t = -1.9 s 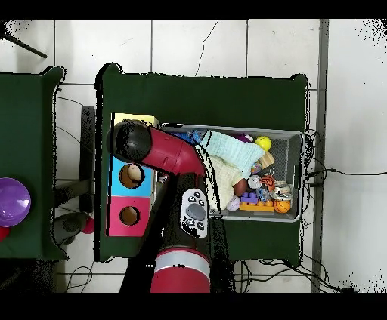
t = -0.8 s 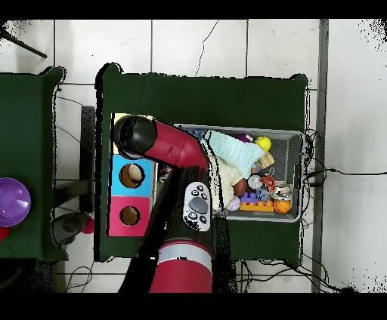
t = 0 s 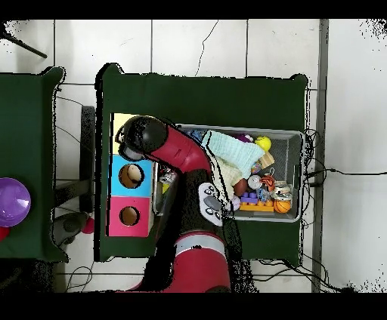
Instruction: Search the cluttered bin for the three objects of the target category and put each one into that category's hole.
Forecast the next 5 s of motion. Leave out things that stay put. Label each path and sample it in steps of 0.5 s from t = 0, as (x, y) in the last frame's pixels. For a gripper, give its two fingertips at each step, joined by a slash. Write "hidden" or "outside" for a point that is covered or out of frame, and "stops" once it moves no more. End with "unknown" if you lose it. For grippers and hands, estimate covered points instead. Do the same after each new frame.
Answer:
gripper: (131, 141)/(131, 141) (130, 141)/(130, 141) (131, 136)/(131, 136) (130, 130)/(130, 130) (131, 128)/(131, 128) (132, 128)/(132, 128) (136, 127)/(136, 127) (137, 127)/(137, 127) (135, 122)/(135, 122) (142, 123)/(142, 123) (141, 128)/(141, 128)

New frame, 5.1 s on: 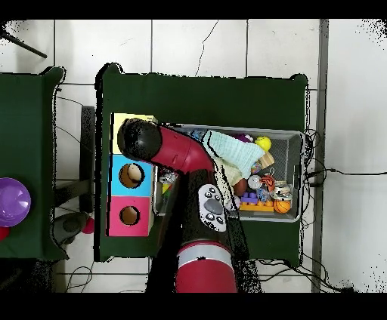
gripper: (141, 128)/(141, 128) (141, 128)/(141, 128) (137, 134)/(137, 134) (130, 141)/(130, 141) (129, 141)/(129, 141) (128, 139)/(128, 139) (129, 138)/(129, 138) (128, 136)/(128, 136) (127, 136)/(127, 136) (128, 135)/(128, 135) (133, 133)/(133, 133)

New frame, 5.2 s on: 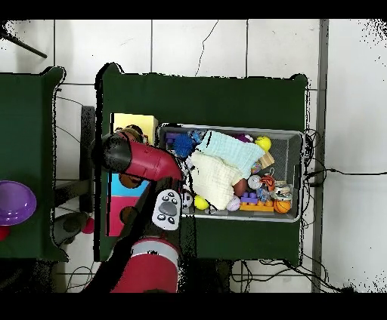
purple plastic bowl: (12, 203) (1, 196) hidden hidden hidden hidden hidden hidden hidden hidden hidden
gripper: (136, 132)/(136, 132) (143, 129)/(143, 129) (145, 131)/(145, 131) (141, 137)/(141, 137) (149, 137)/(149, 137) (159, 131)/(159, 131) (152, 127)/(152, 127) (135, 136)/(135, 136) (119, 133)/(119, 133) (123, 125)/(123, 125) (123, 131)/(123, 131)

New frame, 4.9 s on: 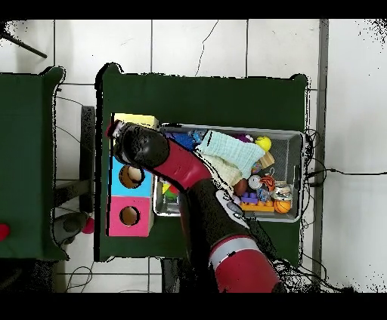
gripper: (123, 130)/(123, 130) (119, 136)/(119, 136) (120, 134)/(120, 134) (121, 133)/(121, 133) (123, 132)/(123, 132) (130, 128)/(130, 128) (132, 129)/(132, 129) (140, 131)/(140, 131) stops

